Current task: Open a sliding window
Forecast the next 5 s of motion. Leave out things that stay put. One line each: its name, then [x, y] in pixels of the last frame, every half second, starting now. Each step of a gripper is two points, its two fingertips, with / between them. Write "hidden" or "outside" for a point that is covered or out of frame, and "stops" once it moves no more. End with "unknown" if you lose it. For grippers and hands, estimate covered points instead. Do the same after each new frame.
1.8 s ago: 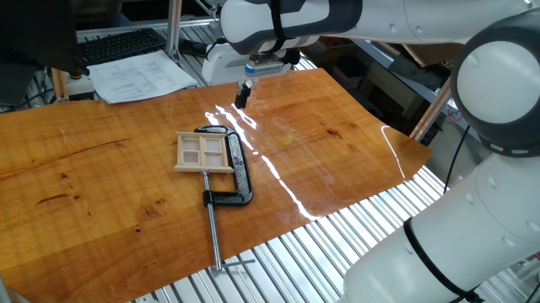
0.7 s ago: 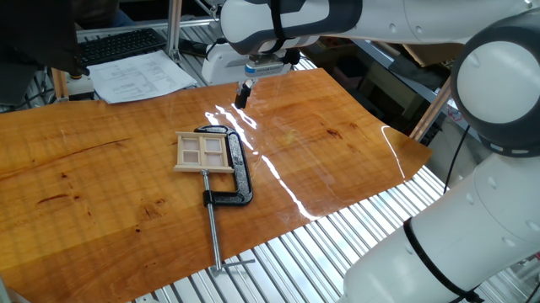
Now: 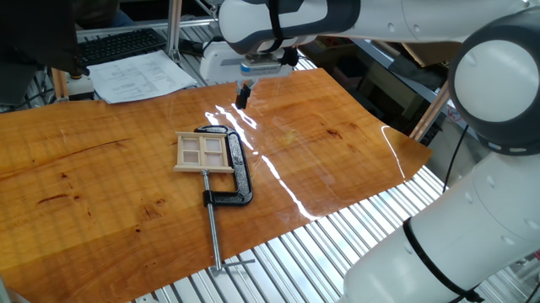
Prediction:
robot gripper: [238, 108]/[242, 109] [238, 109]/[242, 109] [237, 107]/[241, 108] [237, 106]/[241, 107] [236, 106]/[240, 107] [236, 103]/[240, 104] [236, 100]/[240, 100] [236, 97]/[240, 98] [230, 91]/[235, 92] [227, 88]/[231, 88] [226, 88]/[231, 88]

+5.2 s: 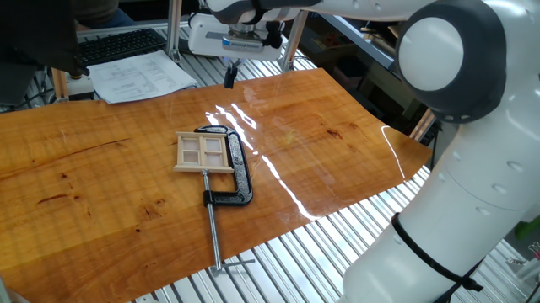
robot gripper: [226, 88]/[230, 88] [226, 88]/[230, 88] [225, 88]/[229, 88] [221, 95]/[225, 96] [213, 104]/[218, 105] [208, 112]/[213, 113] [206, 120]/[210, 120] [206, 130]/[210, 130] [209, 135]/[213, 136] [210, 141]/[214, 141] [211, 142]/[215, 143]

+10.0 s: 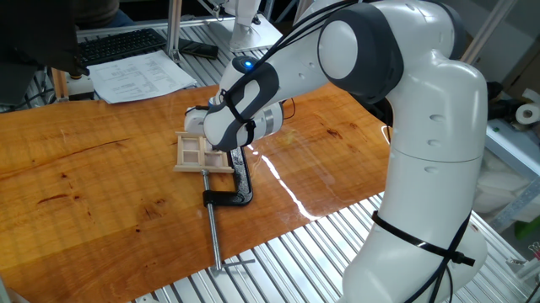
wooden sliding window sash: [213, 146] [213, 146] [213, 146] [213, 146] [213, 151] [214, 154] [214, 156] stops
robot gripper: [213, 149]/[217, 150] [212, 149]/[216, 150] [212, 149]/[216, 150] [212, 151]/[216, 151] [212, 155]/[216, 156] [212, 159]/[216, 159] [212, 161]/[216, 162] [212, 163]/[216, 164] [212, 165]/[216, 166] [212, 160]/[216, 161] [213, 156]/[217, 157]

